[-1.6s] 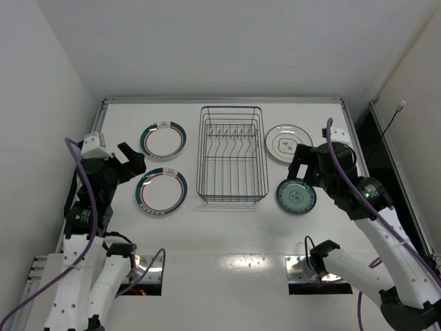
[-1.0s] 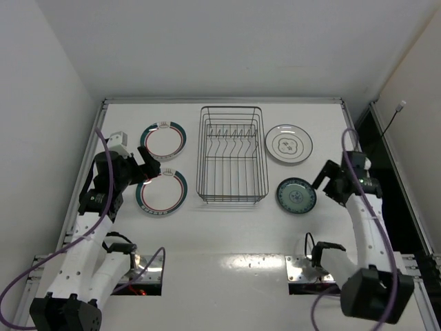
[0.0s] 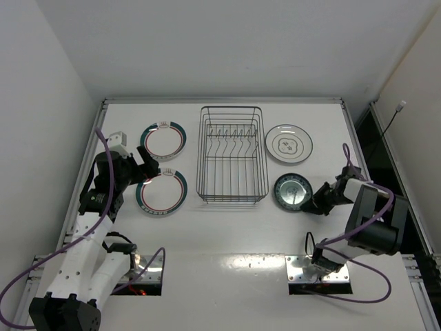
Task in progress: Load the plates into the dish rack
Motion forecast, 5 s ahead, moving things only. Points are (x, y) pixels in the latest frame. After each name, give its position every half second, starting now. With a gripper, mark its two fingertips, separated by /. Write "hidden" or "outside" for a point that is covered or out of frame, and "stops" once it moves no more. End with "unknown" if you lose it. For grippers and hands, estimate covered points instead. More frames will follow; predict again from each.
small blue patterned plate: (293, 192) (283, 156) (273, 119) (260, 127) (253, 139) stops
white plate with thin dark rim: (289, 144) (289, 144) (289, 144) (289, 144) (289, 144) (289, 144) (289, 144) (287, 143) (283, 133) (278, 109) (249, 129)
robot's right gripper: (302, 207)/(303, 208) (309, 191)/(309, 191) (299, 125)/(299, 125) (273, 129)/(273, 129) (260, 140)/(260, 140) (262, 138)/(266, 138) (312, 158)/(323, 167) (295, 158)/(301, 165) (303, 151)/(303, 151) (292, 118)/(292, 118) (262, 126)/(262, 126)

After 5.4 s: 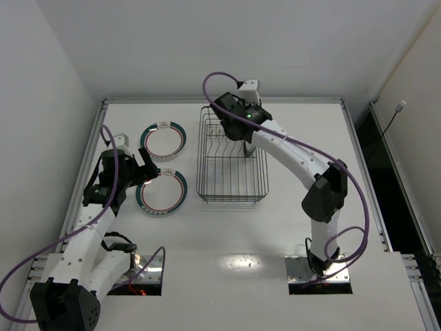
green and red rimmed plate: (161, 192) (161, 192) (161, 192) (161, 192) (161, 192) (170, 187) (171, 162) (186, 151) (212, 147) (252, 117) (245, 126)
robot's left gripper: (134, 174)/(156, 167) (133, 174)/(156, 166) (133, 174)/(156, 167) (129, 187)/(151, 176) (134, 205)/(150, 189) (154, 199)/(154, 199) (152, 171)/(152, 171) (164, 158)/(164, 158) (164, 161)/(172, 159) (113, 177)/(137, 164) (109, 179)/(132, 165)
robot's right gripper: (262, 119)/(262, 119) (259, 120)/(259, 120) (253, 129)/(255, 128) (256, 123)/(266, 123) (260, 141)/(270, 142) (269, 135)/(278, 137) (249, 141)/(271, 142) (215, 158)/(228, 158) (227, 157)/(228, 157) (264, 124)/(265, 124) (255, 130)/(255, 130)

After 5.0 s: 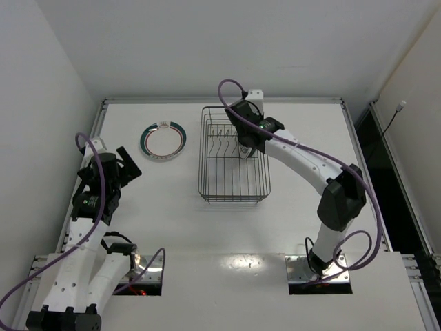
green and red rimmed plate: (163, 141) (163, 141) (163, 141) (163, 141) (163, 141) (163, 141) (164, 140) (165, 129) (163, 103) (207, 154) (215, 155)
robot's left gripper: (109, 179)/(132, 165) (109, 179)/(132, 166) (109, 180)/(133, 166) (109, 180)/(133, 166) (110, 180)/(133, 167) (133, 170)/(152, 156) (149, 169)/(158, 153) (157, 148)/(157, 148) (141, 118)/(141, 118) (183, 168)/(183, 168) (187, 156)/(187, 156)
robot's right gripper: (254, 130)/(255, 130) (249, 133)/(250, 133) (247, 138)/(248, 138) (245, 133)/(246, 133) (241, 137)/(250, 137) (244, 133)/(256, 133) (263, 175)/(274, 175) (269, 177)/(280, 178) (254, 171)/(270, 170) (229, 159)/(242, 159) (228, 153)/(236, 154)

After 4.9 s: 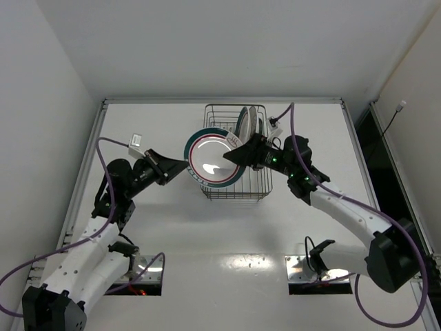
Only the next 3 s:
green and red rimmed plate: (215, 157) (215, 149) (220, 149) (231, 139) (245, 121) (239, 125) (236, 128)
robot's left gripper: (188, 162)/(188, 162) (185, 153)/(185, 153) (186, 150)/(186, 150) (190, 161)/(195, 156) (140, 161)/(159, 153) (123, 175)/(144, 166) (122, 175)/(143, 166)
robot's right gripper: (226, 155)/(233, 157) (249, 140)/(259, 139) (241, 157)/(249, 158) (244, 150)/(244, 150) (260, 116)/(260, 116) (249, 120)/(249, 120) (239, 128)/(239, 128)

